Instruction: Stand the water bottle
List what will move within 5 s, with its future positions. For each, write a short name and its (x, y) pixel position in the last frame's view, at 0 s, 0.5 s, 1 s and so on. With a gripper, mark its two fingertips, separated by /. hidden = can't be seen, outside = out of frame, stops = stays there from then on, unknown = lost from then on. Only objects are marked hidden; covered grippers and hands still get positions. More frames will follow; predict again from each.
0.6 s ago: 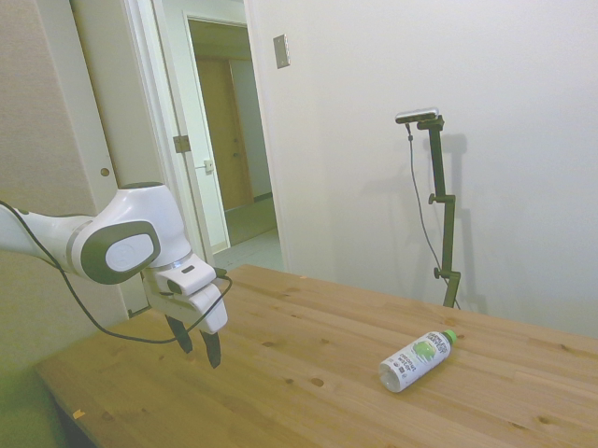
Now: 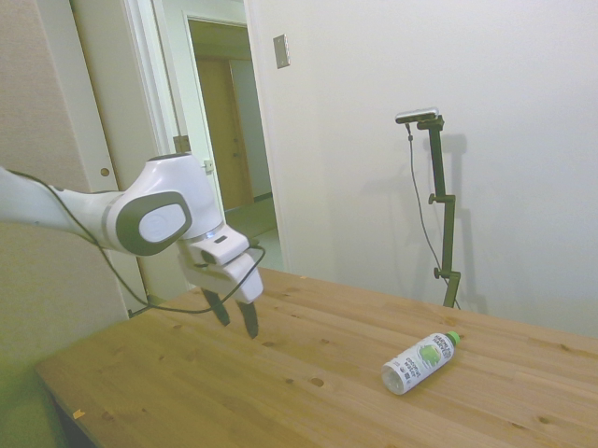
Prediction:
white bottle with green cap: (420, 362) (419, 362) (419, 362) (419, 362) (419, 362) (419, 362) (418, 362) (417, 361) (409, 356) (401, 343) (380, 315)
gripper: (253, 333)/(228, 322) (333, 310)/(306, 299) (371, 310)/(342, 298) (427, 315)/(396, 301) (456, 323)/(424, 309) (462, 338)/(431, 324) (459, 348)/(429, 333) (458, 349)/(428, 334) (448, 348)/(432, 340) (440, 328)/(431, 324) (405, 285)/(397, 283)

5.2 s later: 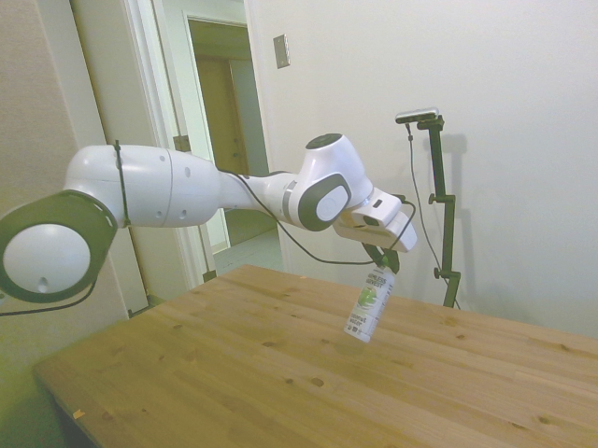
white bottle with green cap: (371, 301) (346, 302) (343, 287) (341, 275) (342, 279) (347, 282) (353, 284) (354, 289) stops
gripper: (394, 270)/(386, 267) (364, 266)/(356, 264) (344, 255)/(337, 253) (353, 231)/(346, 229) (349, 243)/(343, 241) (354, 238)/(348, 236) (359, 251)/(353, 249) (360, 256)/(354, 254) (361, 258)/(353, 255) (364, 265)/(348, 258) (337, 269)/(317, 258)

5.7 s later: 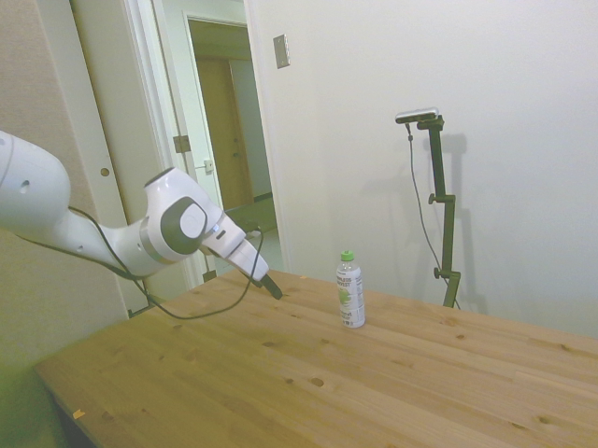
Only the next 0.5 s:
gripper: (274, 289)/(258, 280) (282, 278)/(258, 270)

